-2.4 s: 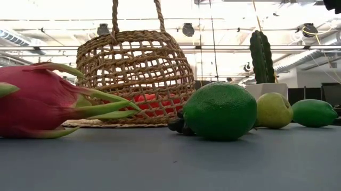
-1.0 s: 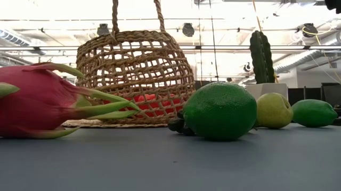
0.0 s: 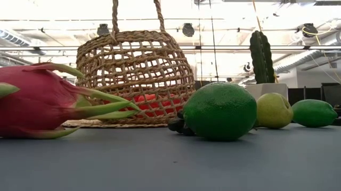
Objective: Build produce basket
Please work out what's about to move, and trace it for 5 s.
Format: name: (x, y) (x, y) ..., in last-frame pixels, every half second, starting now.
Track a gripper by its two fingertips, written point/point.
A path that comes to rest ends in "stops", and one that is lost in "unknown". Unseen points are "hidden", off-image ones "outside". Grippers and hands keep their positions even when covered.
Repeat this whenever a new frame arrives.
red pepper: hidden hidden hidden hidden (133, 30) (140, 53) (143, 67) (174, 101) stops
robot's left gripper: outside outside outside outside (127, 30)/(135, 27) (132, 52)/(142, 49) (134, 52)/(146, 48) (137, 43)/(149, 37) (130, 4)/outside outside outside
robot's right gripper: outside outside outside outside outside outside outside outside outside outside/(238, 15) (206, 3)/(214, 29)

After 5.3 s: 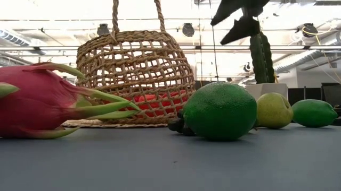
yellow-green pear: (272, 111) (272, 111) (272, 111) (272, 111) (272, 111) (274, 111) (276, 111) (275, 87) (249, 38) (232, 7) hidden
robot's right gripper: (211, 25)/(221, 43) (241, 82)/(249, 84) (245, 106)/(246, 104) (244, 119)/(245, 115) (246, 125)/(247, 121) (246, 125)/(248, 123) (249, 123)/(249, 123) (242, 94)/(242, 94) (211, 25)/(211, 25) outside outside

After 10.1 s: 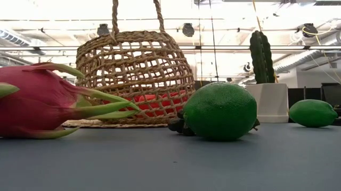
yellow-green pear: hidden hidden hidden hidden (129, 29) (133, 39) (140, 54) (149, 79) (133, 100) (131, 101) (131, 101)
robot's left gripper: outside outside outside outside (128, 7)/(134, 3) (139, 36)/(146, 35) (145, 49)/(152, 48) (148, 54)/(158, 53) (147, 37)/(156, 33) outside outside

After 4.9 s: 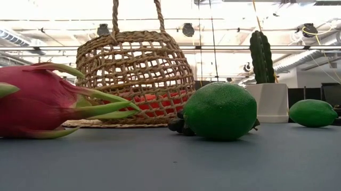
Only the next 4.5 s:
robot's right gripper: outside outside outside outside outside outside outside outside outside/(35, 26) outside

